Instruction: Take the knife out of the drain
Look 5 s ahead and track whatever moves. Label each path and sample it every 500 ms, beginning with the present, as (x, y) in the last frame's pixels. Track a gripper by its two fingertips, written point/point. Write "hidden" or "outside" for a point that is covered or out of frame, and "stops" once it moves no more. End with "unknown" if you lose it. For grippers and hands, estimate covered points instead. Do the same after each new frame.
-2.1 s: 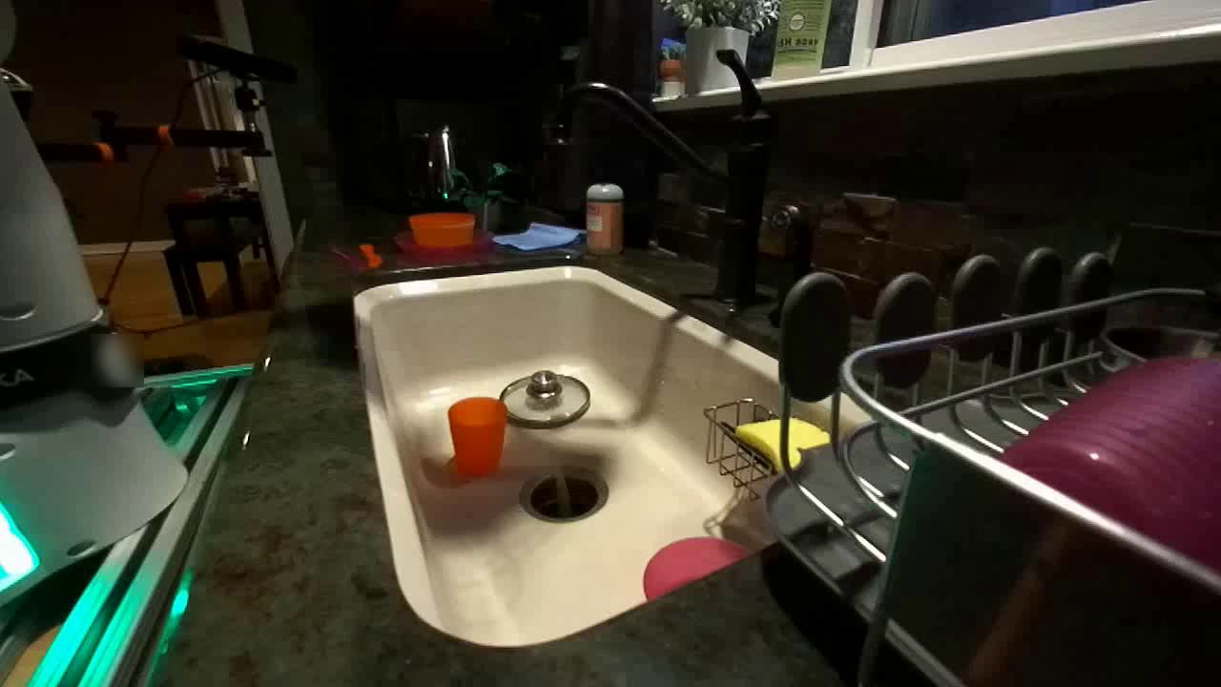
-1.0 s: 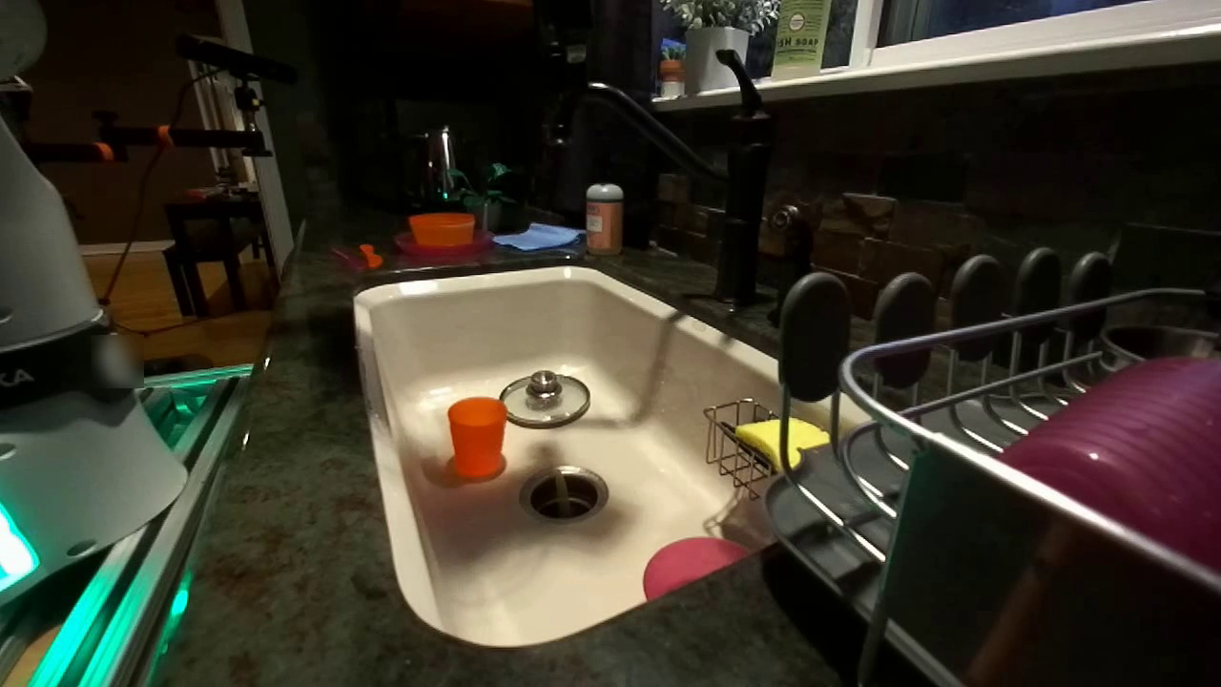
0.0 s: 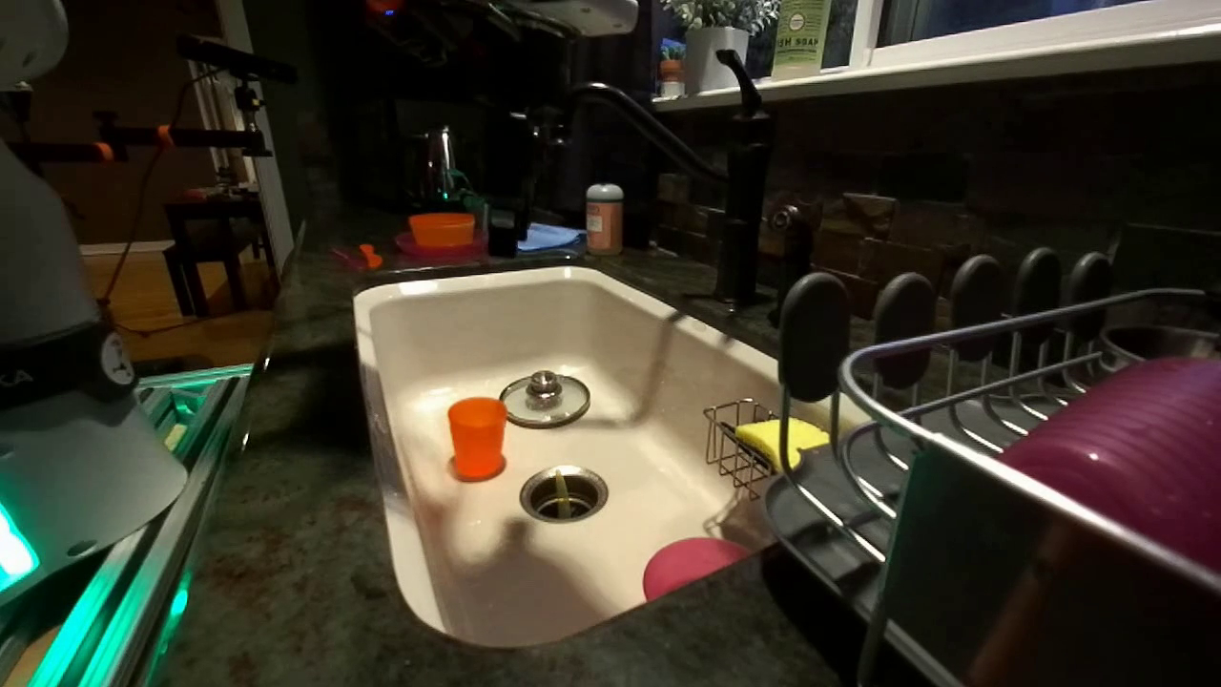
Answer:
gripper: (505, 259)/(516, 243) (537, 311)/(540, 284) (520, 341)/(527, 310) (542, 405)/(549, 367) (555, 429)/(559, 389) (524, 449)/(538, 407) (517, 490)/(537, 445) (538, 509)/(557, 463) (552, 503)/(576, 458) (544, 504)/(573, 462) (547, 507)/(571, 476)

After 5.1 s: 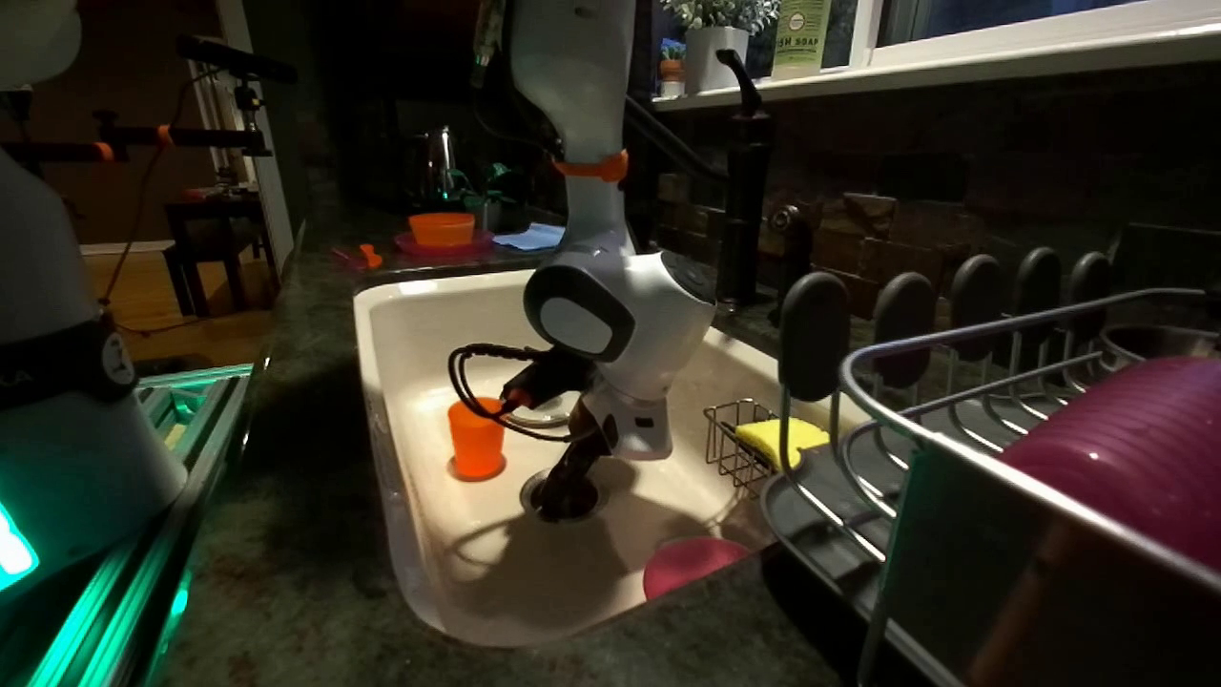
yellow plastic knife: (565, 510) (565, 510) (567, 480) (569, 449) (572, 422) (582, 425) (620, 450) (636, 473) (622, 496) stops
gripper: (548, 506)/(570, 479) (562, 495)/(565, 492) (563, 481)/(564, 480) (557, 417)/(558, 416) (546, 367)/(547, 366) (548, 373)/(549, 372) (580, 405)/(581, 404) (610, 419)/(611, 417) (618, 424)/(629, 402) (609, 420)/(628, 385) (573, 407)/(580, 372)

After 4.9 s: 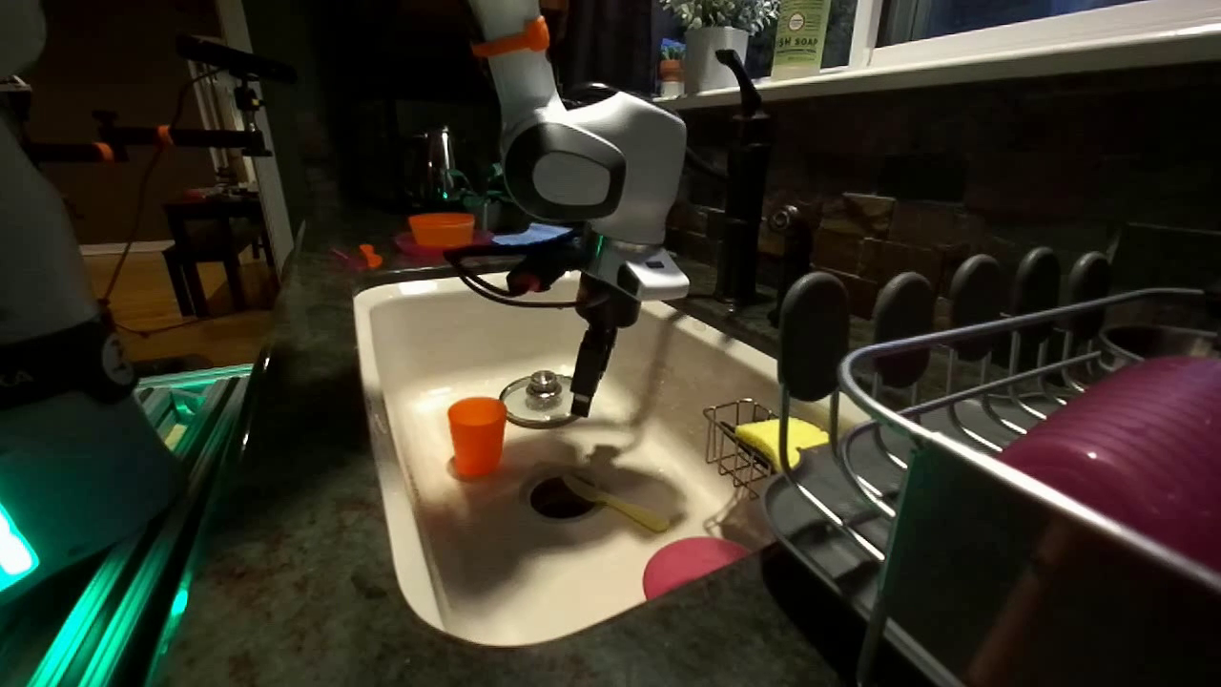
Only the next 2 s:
gripper: (581, 413)/(594, 378) (546, 389)/(537, 355) (534, 371)/(503, 343) (540, 310)/(504, 293) (555, 250)/(517, 241)

